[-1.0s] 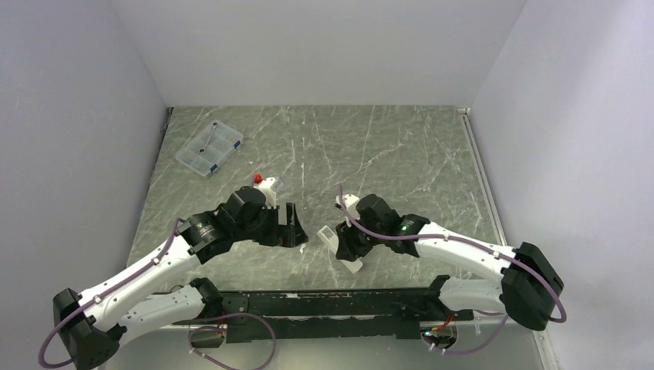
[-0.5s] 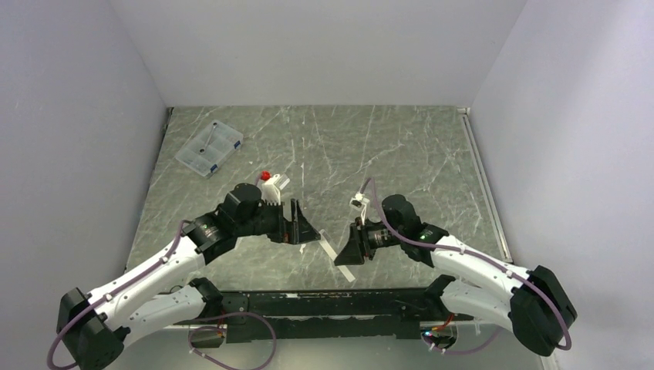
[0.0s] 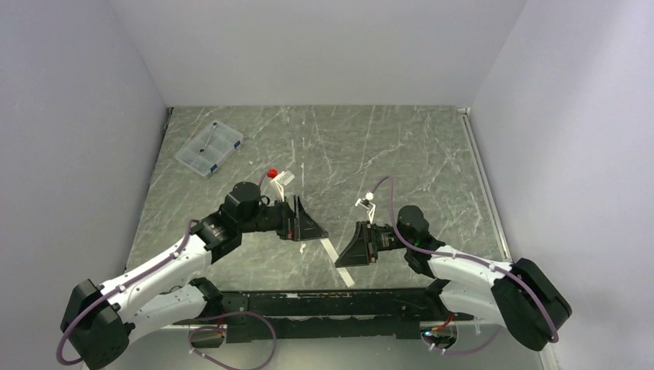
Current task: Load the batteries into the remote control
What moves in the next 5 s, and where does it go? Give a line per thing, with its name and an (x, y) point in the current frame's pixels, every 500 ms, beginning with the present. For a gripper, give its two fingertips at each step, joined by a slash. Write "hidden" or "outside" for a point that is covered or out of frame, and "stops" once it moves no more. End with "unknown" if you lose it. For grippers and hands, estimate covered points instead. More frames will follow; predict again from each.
white remote control: (336, 260) (336, 243) (335, 237) (333, 236) (332, 235) (332, 235) (329, 234) (326, 237) (327, 247) stops
robot's left gripper: (315, 231)/(327, 233) (324, 228)/(332, 228) (328, 226)/(333, 225) (329, 225)/(333, 225) (331, 223)/(333, 223) (331, 223)/(333, 223) (325, 222)/(329, 222) (322, 227)/(330, 226) (324, 235)/(334, 235) (325, 238)/(335, 239) (323, 237)/(339, 240)
robot's right gripper: (335, 264)/(335, 262) (335, 250)/(334, 248) (333, 241)/(332, 240) (331, 241)/(330, 240) (330, 240)/(329, 240) (331, 241)/(331, 240) (337, 237)/(341, 233) (353, 230)/(365, 223) (362, 232)/(377, 226) stops

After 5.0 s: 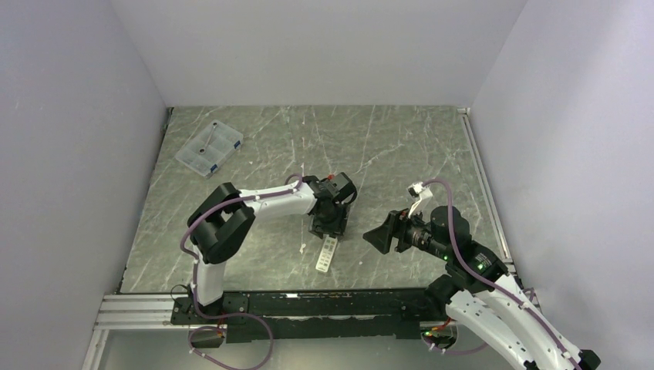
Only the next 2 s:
robot's left gripper: (323, 237)/(340, 240) (322, 227)/(350, 232) (309, 207)/(338, 214) (274, 205)/(304, 212) (243, 209)/(274, 215)
robot's right gripper: (364, 235)/(381, 228) (367, 232)/(385, 226) (377, 221)/(398, 218) (385, 214)/(408, 212) (386, 213)/(410, 210)

